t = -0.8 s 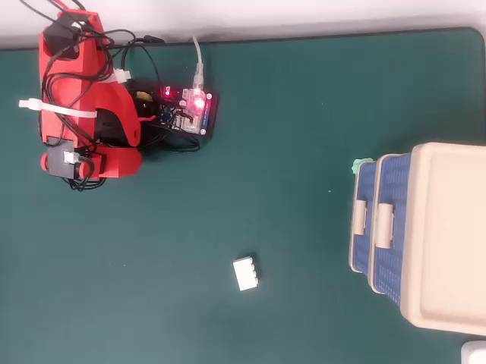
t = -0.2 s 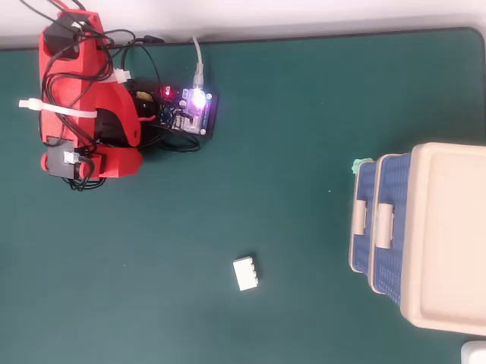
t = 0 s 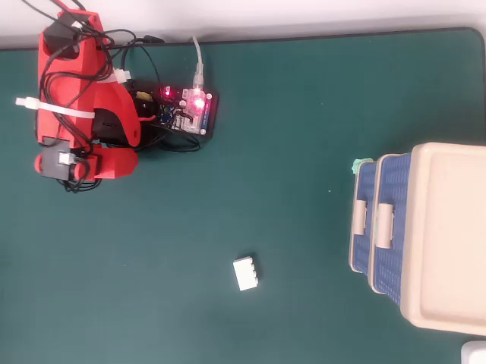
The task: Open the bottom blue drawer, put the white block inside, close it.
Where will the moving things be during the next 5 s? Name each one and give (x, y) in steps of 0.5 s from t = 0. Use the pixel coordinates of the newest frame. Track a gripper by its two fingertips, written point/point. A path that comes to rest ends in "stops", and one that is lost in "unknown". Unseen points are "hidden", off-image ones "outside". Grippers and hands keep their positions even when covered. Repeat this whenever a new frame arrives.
white block: (245, 274) (245, 274) (245, 274) (245, 274) (245, 274) (245, 274) (245, 274) (245, 274) (245, 274) (251, 271) (277, 258)
blue drawer with beige handle: (398, 222) (398, 222) (398, 222) (398, 222) (398, 222) (390, 222) (363, 220) (357, 219) stops
gripper: (153, 166)/(132, 157) (190, 200)/(182, 224) (290, 212)/(296, 224) (342, 214)/(349, 222) (358, 212)/(363, 217) (351, 212)/(353, 214) (294, 216)/(295, 216) (244, 228)/(248, 249) (260, 253)/(253, 277) (255, 248)/(246, 269) (256, 264)/(251, 275)

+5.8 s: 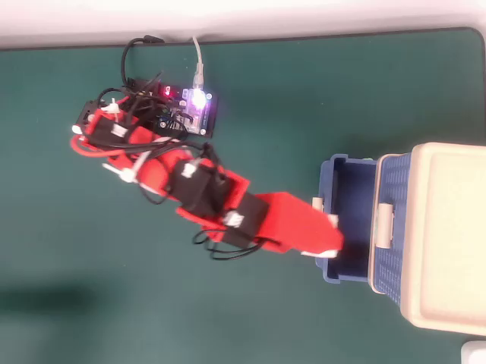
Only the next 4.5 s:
white block: (320, 236) (352, 214) (361, 209) hidden hidden hidden hidden hidden hidden hidden
blue drawer with beige handle: (357, 219) (357, 219) (357, 219) (363, 220) (379, 221) (395, 222) stops
gripper: (318, 237)/(327, 249) (341, 211)/(354, 222) (325, 201)/(344, 218) (277, 204)/(291, 224) (318, 205)/(332, 223) (339, 214)/(354, 233) (181, 222)/(168, 252) (161, 166)/(137, 165) (161, 156)/(138, 154) (161, 156)/(138, 154)

